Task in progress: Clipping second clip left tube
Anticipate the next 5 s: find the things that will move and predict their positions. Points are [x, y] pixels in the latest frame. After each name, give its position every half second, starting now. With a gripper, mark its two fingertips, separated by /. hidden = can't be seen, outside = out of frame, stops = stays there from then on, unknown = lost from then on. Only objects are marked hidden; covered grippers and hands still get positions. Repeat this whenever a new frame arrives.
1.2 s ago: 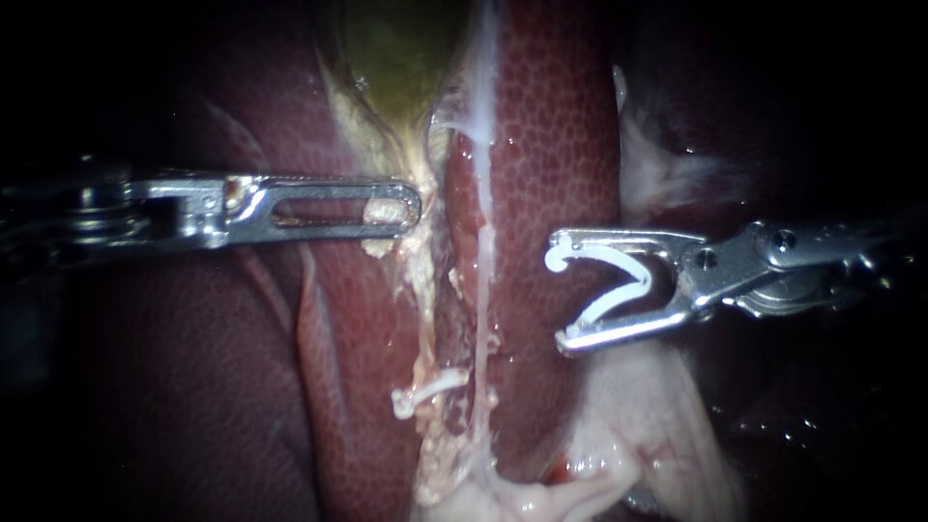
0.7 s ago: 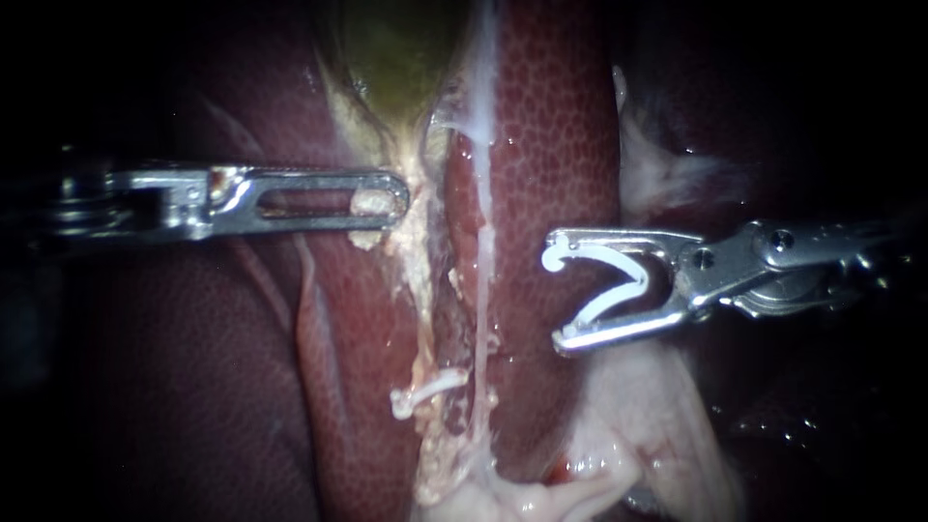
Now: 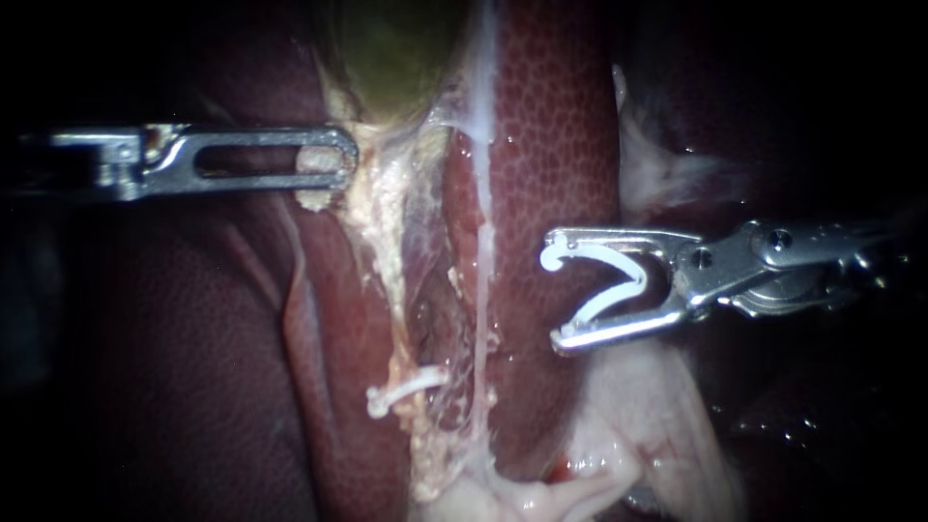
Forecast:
white surgical clip: [594, 287] [592, 288] [571, 296] [525, 316] [478, 335] [438, 357] [409, 382] [387, 391] [371, 391] stops
white surgical clip: [406, 389] [399, 387] [394, 386] [394, 387] [393, 388] [390, 390] [382, 393] [375, 394] stops
yellowish tissue tube: [394, 287] [385, 286] [380, 286] [380, 286] [380, 287] [378, 288] [372, 289] stops
left gripper: [357, 152]/[354, 164] [343, 147]/[340, 158] [335, 144]/[332, 156] [334, 145]/[331, 157] [334, 146]/[331, 157] [334, 147]/[331, 159] [335, 150]/[332, 161] stops
right gripper: [547, 236]/[552, 345] [544, 236]/[551, 345] [525, 245]/[531, 352] [480, 267]/[485, 369] [436, 290]/[438, 386] [398, 313]/[399, 406] [369, 339]/[370, 431] [347, 350]/[348, 441] [329, 351]/[332, 441] [328, 353]/[334, 440] [321, 376]/[327, 434]

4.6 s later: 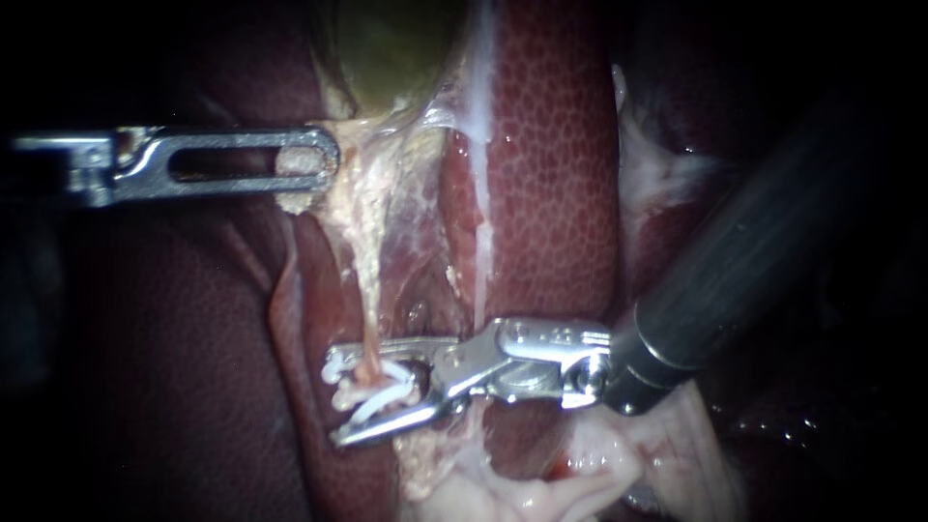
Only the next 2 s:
white surgical clip: [373, 391] [370, 399] [369, 407] [371, 413] [374, 413]
right gripper: [328, 354]/[335, 439] [320, 381]/[325, 432] [315, 397]/[320, 423] [318, 397]/[322, 415] [322, 396]/[325, 415]

